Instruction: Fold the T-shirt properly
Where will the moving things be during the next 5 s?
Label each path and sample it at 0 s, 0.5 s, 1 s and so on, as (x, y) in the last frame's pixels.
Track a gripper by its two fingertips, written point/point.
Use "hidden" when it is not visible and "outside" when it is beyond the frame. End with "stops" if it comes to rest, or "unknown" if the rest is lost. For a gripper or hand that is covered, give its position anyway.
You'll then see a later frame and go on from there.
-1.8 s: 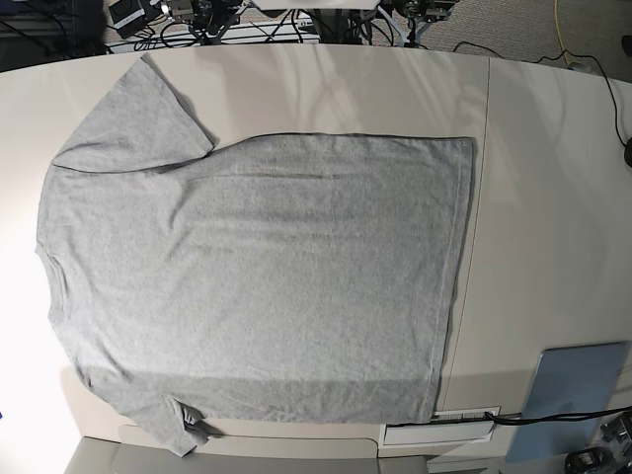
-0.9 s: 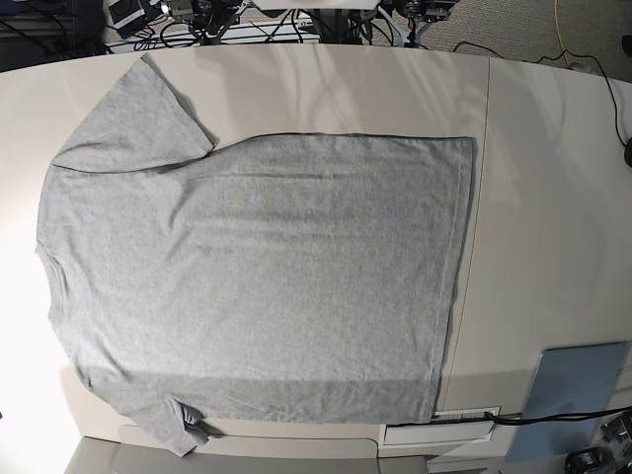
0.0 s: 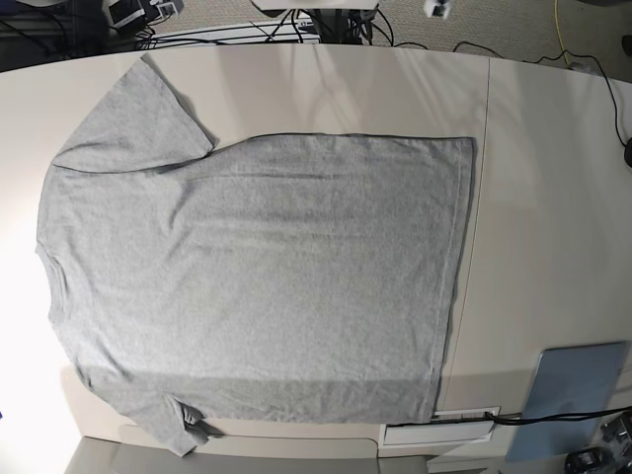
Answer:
robot's left gripper: outside outside (505, 64)/(486, 42) (464, 127)/(448, 98) (442, 158)/(429, 131) (452, 183)/(438, 158) (438, 160)/(437, 157) stops
robot's right gripper: outside outside (106, 17)/(92, 30) (84, 83)/(70, 96) (73, 99)/(53, 118) (66, 120)/(48, 141) (70, 118)/(53, 139) (79, 99)/(73, 122) (96, 106)/(91, 128) (108, 122)/(106, 137) (95, 125)/(94, 127)

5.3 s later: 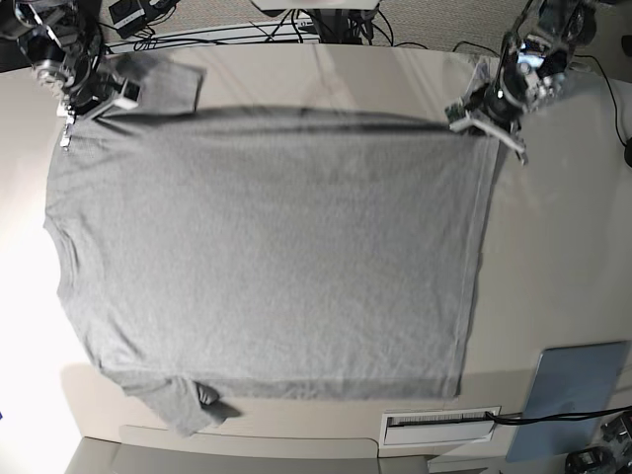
grey T-shirt: (259, 248) (267, 218) (272, 199) (275, 220) (278, 231) (279, 233) (279, 236) stops
robot's left gripper: (467, 120)/(466, 118) (475, 73)/(474, 71) (477, 64)/(477, 62) (480, 125)/(478, 123) (465, 152)/(464, 150) (468, 160)/(467, 158) (483, 183)/(481, 181) (480, 186)/(479, 185) (508, 206)/(484, 187) (470, 182)/(469, 181) (443, 167)/(442, 166)
robot's right gripper: (90, 109)/(90, 111) (87, 67)/(86, 69) (80, 66)/(80, 68) (80, 150)/(79, 152) (96, 190)/(95, 192) (104, 219)/(103, 221) (104, 218)/(103, 219) (103, 217)/(102, 219) (100, 219)/(87, 235) (71, 212)/(71, 213) (84, 176)/(84, 176)

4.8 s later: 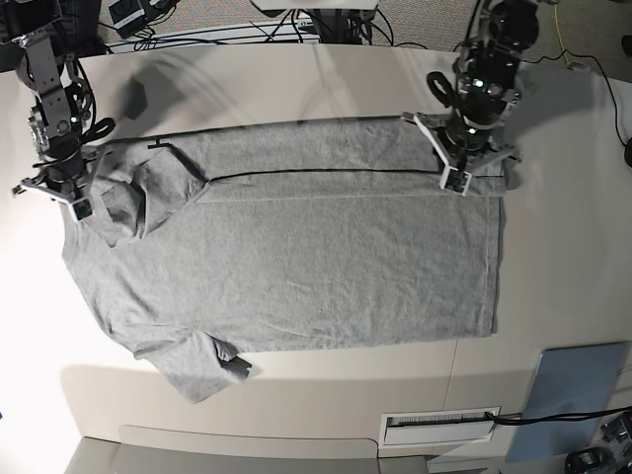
grey T-shirt: (278, 238) (278, 240) (284, 204) (285, 203) (286, 202) (280, 195) (282, 168) stops
robot's left gripper: (443, 175)/(442, 175) (442, 161)/(441, 160) (458, 119)/(457, 119) (454, 117)/(453, 116) (450, 113)/(449, 112) (444, 101)/(443, 100) (441, 72)/(439, 71) (448, 100)/(432, 87) (519, 160)/(492, 148) (518, 240)/(495, 242) (502, 249)/(482, 251)
robot's right gripper: (75, 191)/(74, 192) (81, 160)/(80, 160) (68, 103)/(67, 104) (73, 118)/(73, 118) (78, 134)/(77, 134) (74, 109)/(73, 109) (78, 105)/(78, 105) (52, 148)/(52, 148) (55, 195)/(32, 203) (56, 206)/(32, 212) (57, 204)/(33, 210)

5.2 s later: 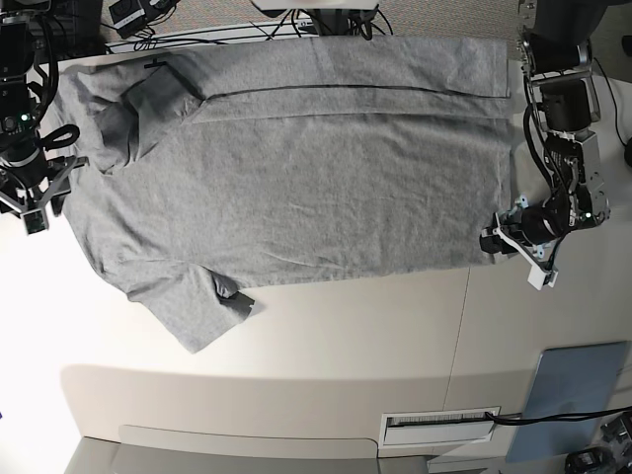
grey T-shirt: (282, 169) (281, 169) (280, 168) (281, 168) (281, 168) (276, 169) (275, 170) (271, 171) (264, 174) (258, 163) (252, 138)
robot's left gripper: (497, 247)/(482, 249) (484, 245)/(483, 246) (459, 246)/(457, 246) (463, 246)/(461, 246) (463, 246)/(461, 246) (464, 246)/(462, 246) (464, 246)/(462, 246) (464, 248)/(462, 248) (475, 269)/(473, 269) (473, 236)/(471, 236) (465, 190)/(463, 190)
robot's right gripper: (62, 201)/(39, 209) (60, 217)/(37, 223) (104, 278)/(83, 285) (136, 284)/(116, 292) (137, 268)/(131, 271) (108, 275)/(101, 278) (111, 264)/(88, 271) (105, 257)/(102, 258) (70, 275)/(67, 276) (48, 246)/(46, 246) (34, 182)/(32, 183)

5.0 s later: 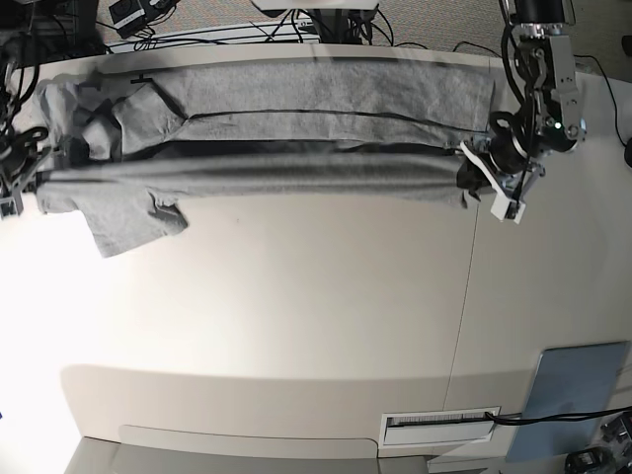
grey T-shirt: (252, 136) (249, 131) (249, 129) (248, 127) (246, 124) (264, 124) (276, 124) (277, 124) (278, 124) (278, 123) (282, 121)
robot's left gripper: (465, 188)/(463, 187) (463, 176)/(461, 175) (462, 181)/(460, 180) (467, 161)/(465, 160) (495, 168)/(459, 153) (539, 176)/(502, 165) (473, 186)/(441, 168) (455, 184)/(422, 167) stops
robot's right gripper: (35, 178)/(33, 178) (43, 149)/(40, 149) (42, 147)/(39, 147) (42, 147)/(39, 147) (47, 145)/(30, 148) (36, 172)/(18, 171) (72, 225)/(55, 225) (128, 224)/(111, 223) (134, 218)/(132, 218) (122, 223)/(121, 223) (148, 154)/(146, 156)

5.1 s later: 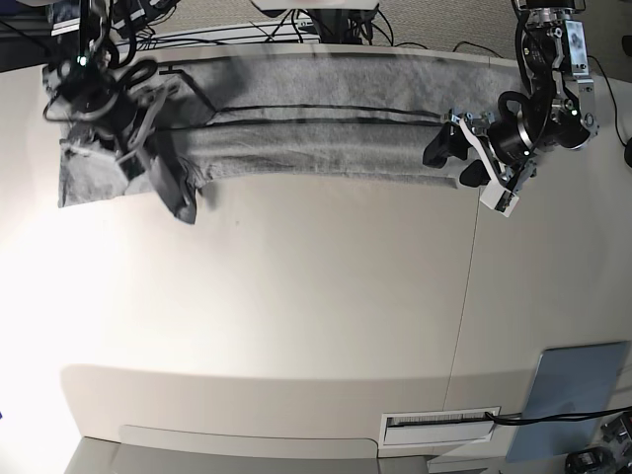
grey T-shirt: (283, 120) (284, 120) (284, 120) (284, 119) (284, 119) (284, 119) (312, 121) (303, 124) (266, 124) (251, 124) (251, 123)
robot's left gripper: (459, 183)/(426, 166) (459, 183)/(426, 166) (459, 183)/(426, 166) (476, 178)/(442, 164) (522, 151)/(492, 152) (496, 146)/(475, 146) (506, 150)/(502, 150) (472, 153)/(466, 153) (321, 132)/(315, 129) (293, 137)/(286, 134) (293, 157)/(261, 136)
robot's right gripper: (154, 141)/(152, 142) (171, 106)/(169, 107) (190, 96)/(177, 105) (155, 116)/(141, 124) (155, 117)/(141, 125) (155, 117)/(141, 125) (147, 123)/(133, 131) (121, 141)/(107, 147) (90, 139)/(76, 143) stops

